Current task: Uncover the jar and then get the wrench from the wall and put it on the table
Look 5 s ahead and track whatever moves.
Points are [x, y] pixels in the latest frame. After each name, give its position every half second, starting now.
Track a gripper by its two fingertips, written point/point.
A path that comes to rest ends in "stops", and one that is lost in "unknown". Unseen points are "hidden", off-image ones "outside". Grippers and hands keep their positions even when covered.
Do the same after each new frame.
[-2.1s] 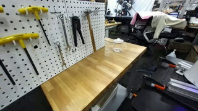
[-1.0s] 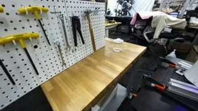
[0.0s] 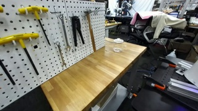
gripper: [119, 8]/[108, 8] [118, 14]/[107, 14] [116, 18]/[105, 17] [117, 17]/[105, 16] [125, 16]/[114, 16] [126, 22]/[115, 22] [122, 28]/[112, 29] [123, 29]/[113, 30] [124, 32]/[114, 32] [124, 32]/[114, 33] [122, 36]/[112, 35]

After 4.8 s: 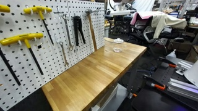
clear glass jar lid: [118, 41] [118, 41] [118, 41] [118, 41] [118, 41] [118, 40] [121, 41] [126, 42] [130, 45] [130, 49] [129, 49]
gripper: [123, 34]/[113, 35] [122, 35]/[112, 35] [124, 36]/[114, 36] [124, 39]/[115, 39] [122, 40]/[116, 40] [120, 40]/[117, 40] [120, 34]/[117, 34] [128, 37]/[125, 37] [132, 45]/[129, 44] [133, 47]/[128, 47] [132, 40]/[124, 40]

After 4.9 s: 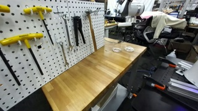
gripper: [132, 42]/[125, 41] [128, 30]/[120, 29] [126, 28]/[117, 27] [125, 27]/[115, 27] [126, 24]/[116, 24] [126, 25]/[116, 25] [123, 27]/[113, 28] [124, 29]/[116, 32] [125, 28]/[117, 31] [111, 28]/[104, 31] [97, 30]/[90, 34]

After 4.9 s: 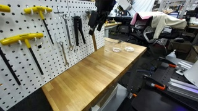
gripper: [98, 30]/[91, 34] [98, 31]/[91, 35] [92, 28]/[83, 31] [81, 28]/[69, 29] [75, 28]/[62, 28] [76, 28]/[63, 27] [75, 29]/[63, 29] [73, 30]/[60, 30] [71, 31]/[59, 32] [70, 32]/[58, 33] [67, 35]/[60, 36]

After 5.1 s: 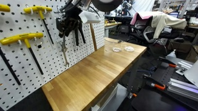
large silver wrench: [64, 33] [65, 33] [66, 31] [65, 33] [67, 31] [69, 31] [79, 34] [91, 49] [97, 47] [96, 50] [95, 52]
gripper: [66, 36]/[61, 37] [67, 36]/[65, 37] [67, 35]/[65, 35] [67, 36]/[65, 36] [69, 35]/[67, 35] [70, 34]/[68, 34] [80, 37]/[79, 37] [94, 52]/[92, 52] [99, 49]/[97, 49] [98, 52]/[96, 51] [95, 54]/[93, 53]

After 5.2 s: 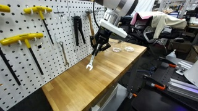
large silver wrench: [94, 53] [94, 59] [93, 64] [93, 69] [94, 71] [95, 74] [96, 75] stops
gripper: [95, 56]/[93, 55] [96, 60]/[94, 59] [95, 63]/[93, 62] [94, 65]/[89, 63] [89, 61]/[80, 58] [89, 55]/[76, 49] [89, 56]/[75, 50] [88, 57]/[73, 55] [82, 47]/[67, 45] stops

